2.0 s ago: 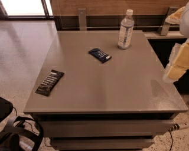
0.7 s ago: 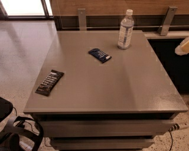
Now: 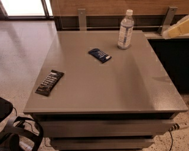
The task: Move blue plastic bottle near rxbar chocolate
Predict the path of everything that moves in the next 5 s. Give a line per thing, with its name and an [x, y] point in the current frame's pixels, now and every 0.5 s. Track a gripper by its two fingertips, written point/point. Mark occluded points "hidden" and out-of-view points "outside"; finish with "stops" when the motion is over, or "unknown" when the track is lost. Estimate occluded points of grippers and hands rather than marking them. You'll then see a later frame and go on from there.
robot gripper: [164, 35]/[188, 6] [153, 33]/[181, 9] [145, 33]/[174, 13] [142, 32]/[169, 13] [137, 30]/[162, 13] [132, 30]/[155, 14] [127, 30]/[149, 14] [122, 31]/[144, 17] [120, 30]/[137, 19] [119, 29]/[131, 21] [120, 27]/[126, 22]

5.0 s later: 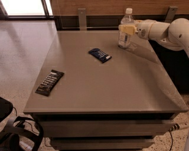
clear plastic bottle with blue label: [126, 29] [125, 30] [126, 28] [127, 25] [129, 22] [124, 25] [113, 29] [104, 35] [98, 40] [92, 45] [84, 50]
robot gripper: [120, 27]/[126, 22] [119, 28]/[126, 23] [120, 25]/[126, 20] [121, 22]/[128, 16] [122, 18]/[130, 12] [116, 22]/[124, 15] [105, 28]/[114, 19] [95, 35]/[105, 26] [89, 41]/[98, 30] [84, 46]/[92, 35] [74, 51]/[83, 40]

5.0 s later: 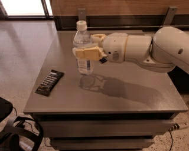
clear plastic bottle with blue label: [84, 50] [78, 53] [74, 60] [71, 62] [69, 63] [69, 66] [68, 69] [68, 69] [69, 68] stops
robot gripper: [74, 51]/[83, 40] [68, 55]/[77, 43] [63, 62]/[72, 50] [61, 64]/[69, 52] [59, 65]/[67, 53] [59, 68]/[67, 56] [58, 70]/[66, 58] [58, 70]/[67, 58] [59, 70]/[68, 58] [62, 75]/[76, 54] [65, 80]/[84, 51]

